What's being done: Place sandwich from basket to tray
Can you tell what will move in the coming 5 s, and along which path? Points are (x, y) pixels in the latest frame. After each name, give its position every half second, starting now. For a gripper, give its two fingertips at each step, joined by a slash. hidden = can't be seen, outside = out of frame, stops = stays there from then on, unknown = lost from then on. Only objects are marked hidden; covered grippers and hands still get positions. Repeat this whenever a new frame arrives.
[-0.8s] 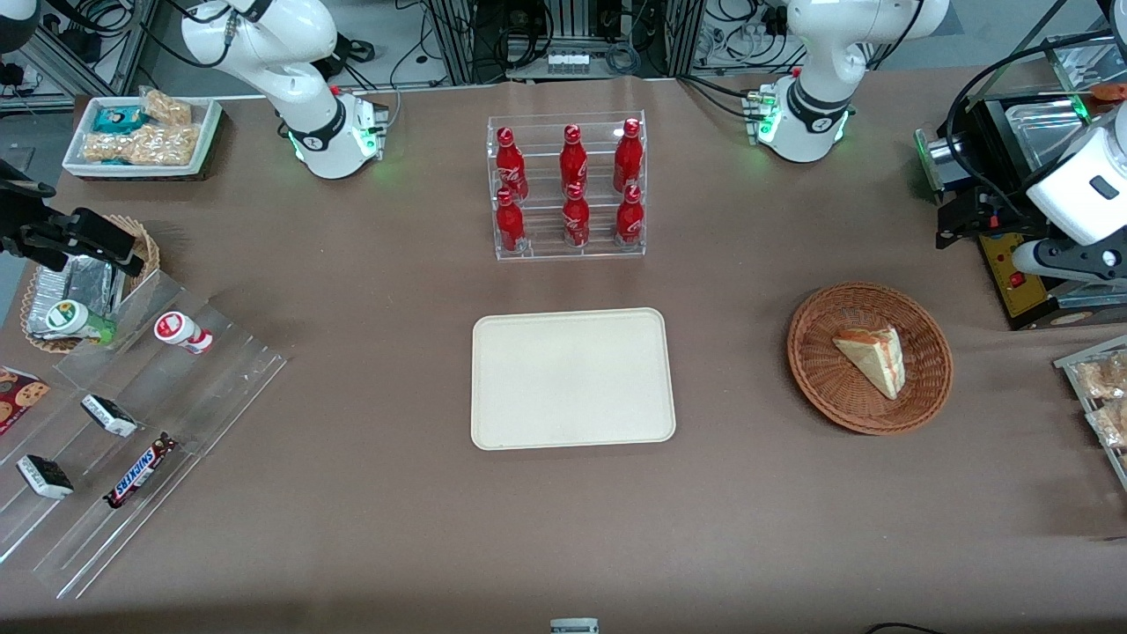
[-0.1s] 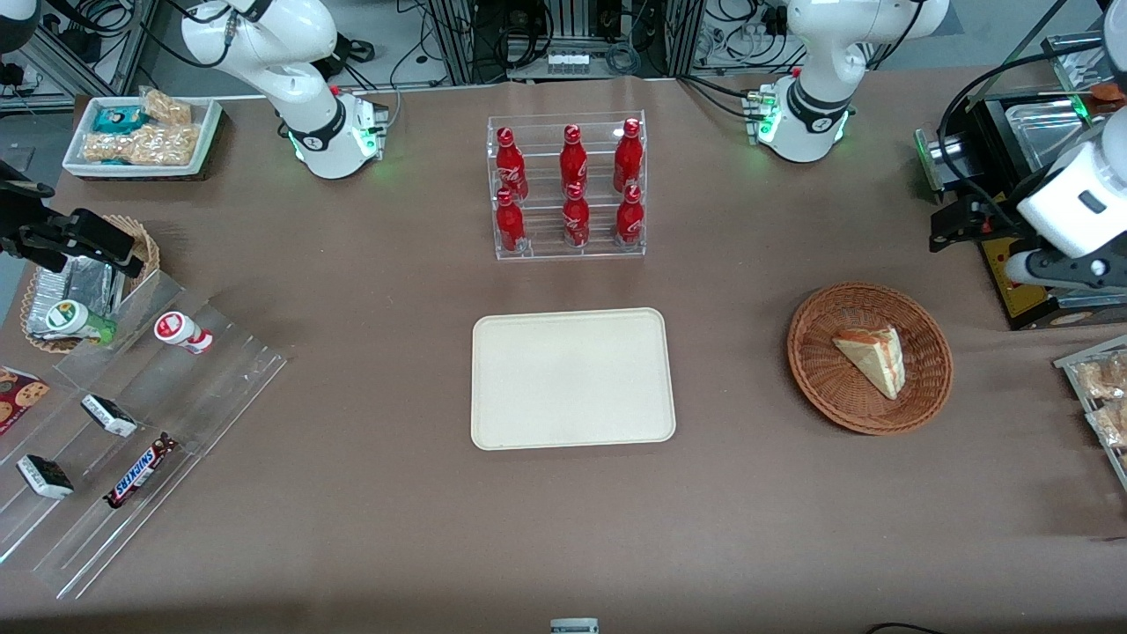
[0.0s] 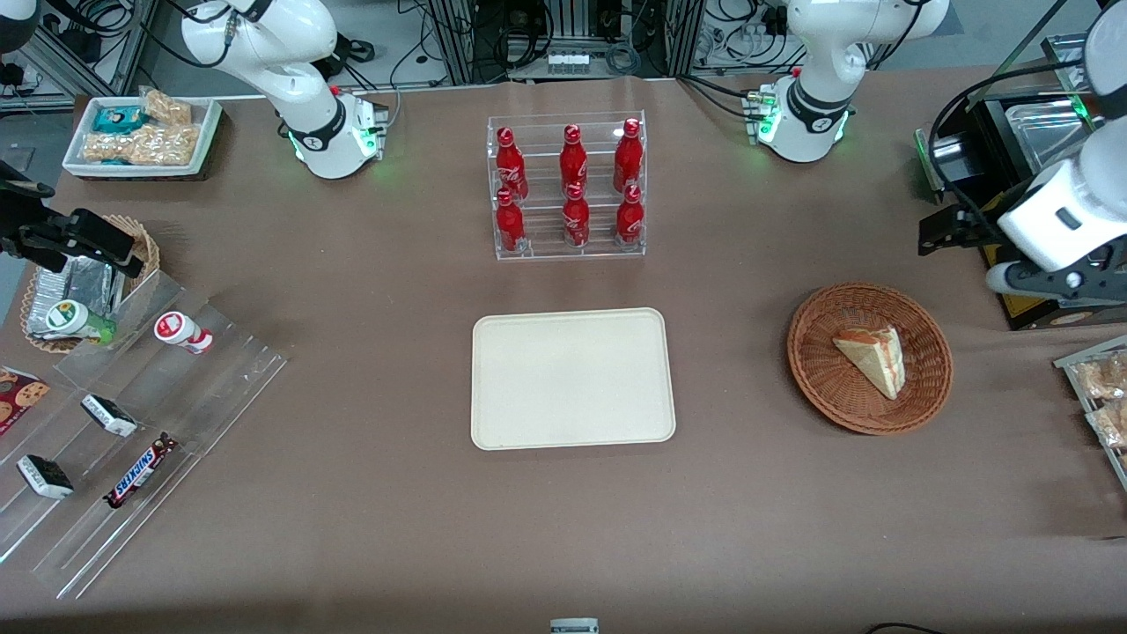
triangular sandwich: (875, 359) (875, 359) (875, 359) (875, 359) (875, 359) (876, 359) (807, 360) (703, 361) (608, 362) (570, 365) (563, 372)
gripper: (923, 249)/(994, 256) (897, 272)/(962, 278) (886, 313)/(943, 305) (878, 345)/(916, 315) (874, 363)/(902, 328) (879, 361)/(886, 348) (848, 368)/(855, 359) (695, 354)/(705, 349) (605, 341)/(613, 340) (571, 352)/(578, 351) (560, 362)/(575, 359)

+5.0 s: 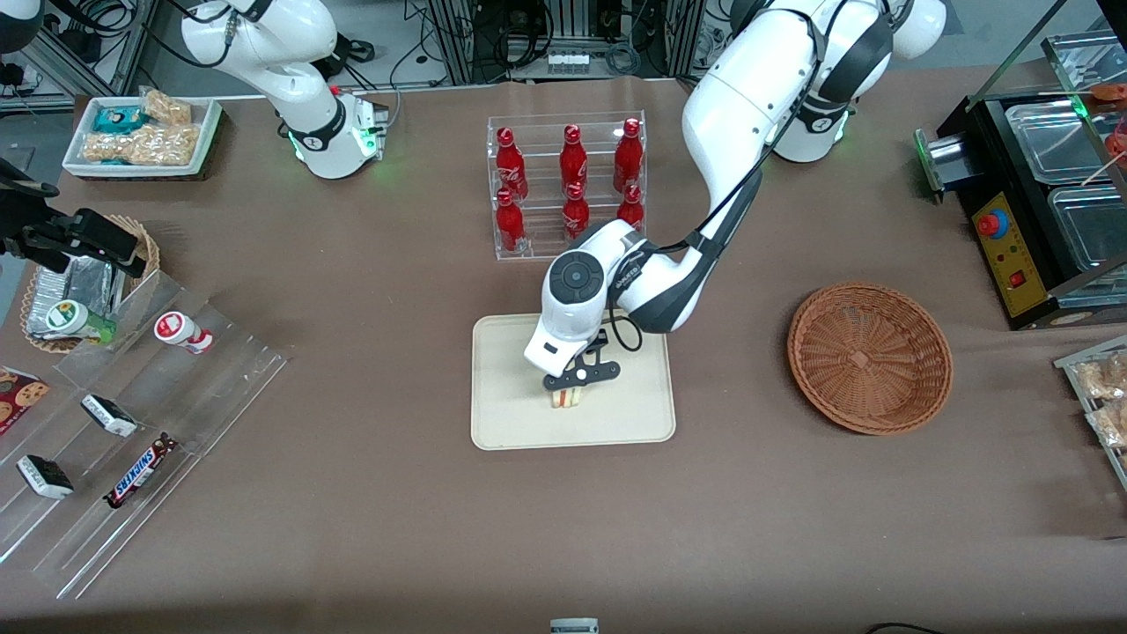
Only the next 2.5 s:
gripper: (562, 361)/(574, 359) (545, 369)/(590, 358) (614, 357)/(668, 340) (722, 350)/(778, 334) (839, 313)/(902, 305) (904, 269)/(972, 267)

